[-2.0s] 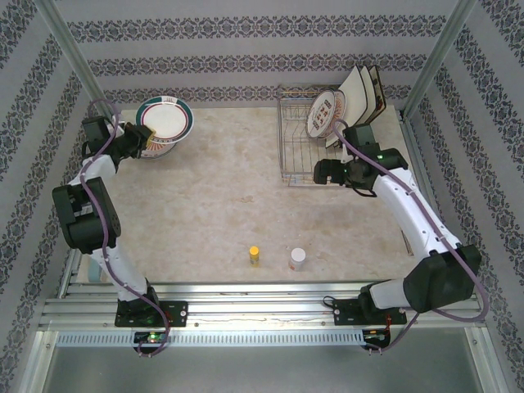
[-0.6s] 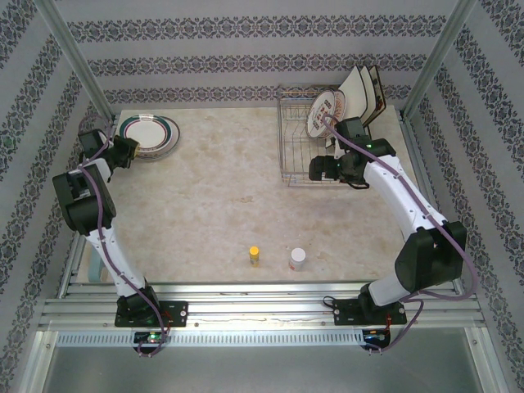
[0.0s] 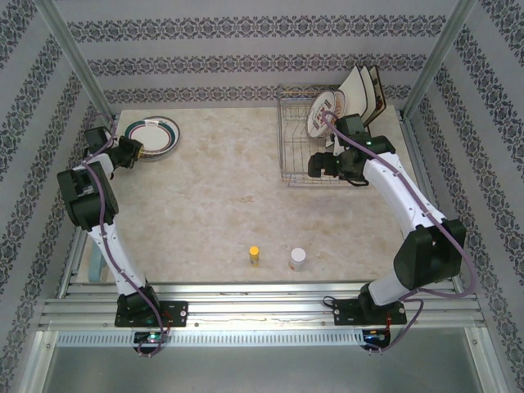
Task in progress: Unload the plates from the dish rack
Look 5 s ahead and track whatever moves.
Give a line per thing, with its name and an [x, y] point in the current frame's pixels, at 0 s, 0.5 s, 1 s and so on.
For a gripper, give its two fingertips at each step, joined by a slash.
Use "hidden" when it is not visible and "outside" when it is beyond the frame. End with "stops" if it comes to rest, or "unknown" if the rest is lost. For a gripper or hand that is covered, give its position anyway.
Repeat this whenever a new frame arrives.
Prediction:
robot's left gripper: [141, 147]/[142, 146] [141, 152]/[145, 146] [139, 163]/[150, 156] [133, 164]/[156, 154] [151, 151]/[182, 151] [159, 166]/[189, 167] [163, 170]/[192, 171] [164, 164]/[193, 165] [162, 156]/[191, 159] stops
robot's right gripper: [315, 171]/[345, 174] [315, 171]/[344, 174] [315, 171]/[344, 174] [317, 168]/[347, 172] [317, 136]/[348, 137] [312, 110]/[342, 110] [315, 115]/[342, 115] [311, 112]/[334, 113] [318, 107]/[327, 108] [327, 109]/[329, 109] [336, 98]/[338, 99]

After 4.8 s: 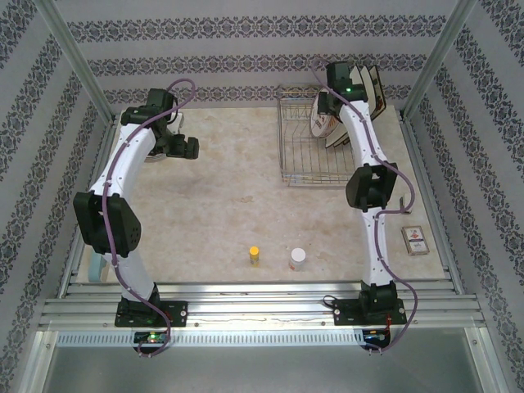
round plate with red characters: [321, 112] [319, 96] [306, 137] [285, 156] [272, 157] [261, 151] [251, 147] [245, 143] [244, 140] [242, 137] [214, 125]
robot's left gripper: [162, 152]/[191, 155] [165, 154]/[194, 157] [168, 167]/[196, 170] [168, 165]/[197, 167] [183, 163]/[210, 162] [219, 153]/[235, 144] [228, 151]/[235, 146] [231, 147]/[231, 147] [232, 148]/[233, 147] [227, 141]/[227, 140] [199, 126]/[200, 125]
robot's right gripper: [330, 107]/[331, 107] [332, 91]/[334, 92] [320, 133]/[322, 133] [303, 157]/[304, 157] [289, 159]/[290, 160] [279, 152]/[279, 153] [263, 147]/[263, 148] [263, 145]/[263, 145] [263, 140]/[278, 153] [306, 152]/[333, 160] [328, 168]/[358, 171]

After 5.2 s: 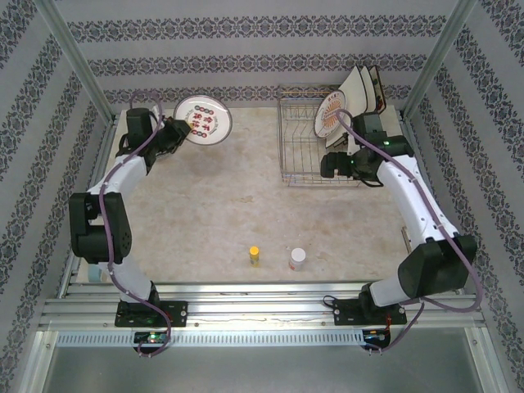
round plate with red characters: [203, 120] [185, 126] [166, 131] [151, 135] stops
robot's left gripper: [190, 128]/[190, 127] [149, 134]/[149, 132] [146, 146]/[146, 145] [144, 144]/[144, 143] [141, 145]/[143, 138] [135, 151]/[144, 140] [135, 155]/[147, 145] [133, 150]/[157, 140] [151, 136]/[181, 134] [168, 155]/[197, 156] [168, 152]/[197, 154]
robot's right gripper: [327, 171]/[358, 174] [326, 170]/[356, 170] [323, 170]/[353, 170] [321, 172]/[351, 171] [318, 169]/[348, 168] [317, 169]/[346, 168] [317, 167]/[347, 166] [319, 159]/[349, 158] [319, 123]/[349, 122] [321, 114]/[349, 113] [319, 115]/[345, 114]

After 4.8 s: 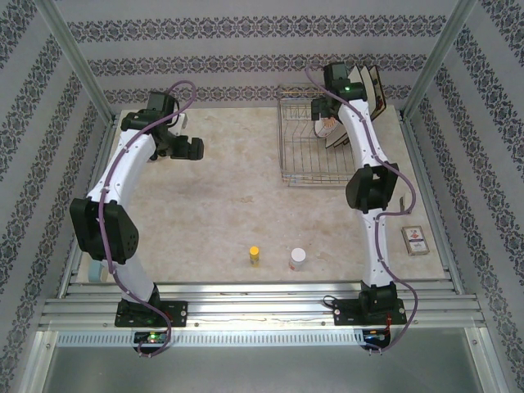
round plate with orange sunburst: [330, 114] [328, 114] [327, 113] [330, 106] [332, 100] [304, 123] [275, 147] [265, 149] [259, 145] [248, 140] [217, 126]
robot's left gripper: [167, 153]/[197, 155] [168, 153]/[197, 155] [167, 152]/[196, 154] [167, 153]/[196, 156] [169, 152]/[198, 154] [174, 154]/[202, 157] [190, 155]/[216, 156] [225, 158]/[238, 149] [234, 147]/[236, 145] [234, 146]/[234, 146] [205, 136]/[206, 135]
robot's right gripper: [321, 114]/[349, 113] [322, 111]/[339, 112] [333, 108]/[335, 109] [335, 108]/[336, 108] [344, 96]/[345, 96] [305, 148]/[306, 149] [289, 157]/[290, 157] [276, 152]/[276, 153] [273, 149]/[273, 150] [271, 144]/[273, 148] [293, 129]/[313, 141]

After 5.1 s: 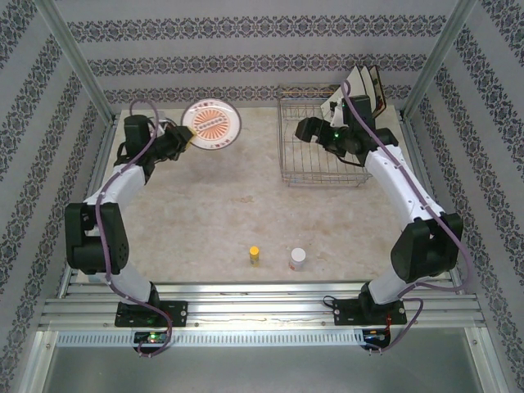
round plate with orange sunburst: [211, 124] [156, 120] [147, 133] [148, 135] [148, 136] [150, 137] stops
robot's left gripper: [194, 134]/[195, 133] [144, 133]/[144, 132] [137, 144]/[138, 142] [139, 145]/[139, 144] [135, 146]/[138, 139] [133, 152]/[141, 143] [135, 159]/[146, 150] [128, 141]/[156, 131] [161, 157]/[191, 157] [167, 157]/[195, 159] [167, 158]/[196, 160]
robot's right gripper: [299, 132]/[322, 143] [316, 149]/[344, 153] [315, 149]/[344, 151] [313, 146]/[341, 148] [313, 145]/[341, 147] [312, 144]/[341, 147] [312, 144]/[341, 146] [324, 120]/[356, 121] [340, 105]/[372, 104] [342, 105]/[371, 104] [346, 102]/[365, 102]

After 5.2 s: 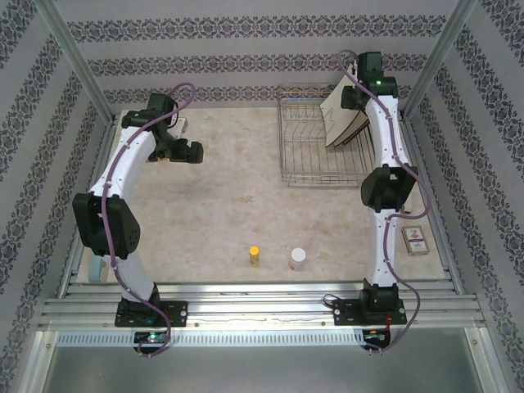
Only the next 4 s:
square white plate: [341, 106] [337, 104] [343, 98] [350, 92] [334, 97] [303, 127] [284, 145] [271, 148] [258, 151]
robot's left gripper: [168, 158]/[196, 160] [168, 155]/[197, 157] [168, 157]/[197, 159] [169, 163]/[198, 165] [170, 172]/[198, 174] [168, 167]/[197, 169] [172, 167]/[200, 169] [210, 159]/[229, 152] [225, 153]/[235, 143]
robot's right gripper: [348, 102]/[361, 102] [349, 101]/[351, 101] [350, 103]/[353, 104] [365, 93]/[367, 94] [360, 91]/[362, 92] [324, 137]/[325, 138] [311, 168]/[311, 169] [300, 162]/[301, 164] [286, 160]/[286, 162]

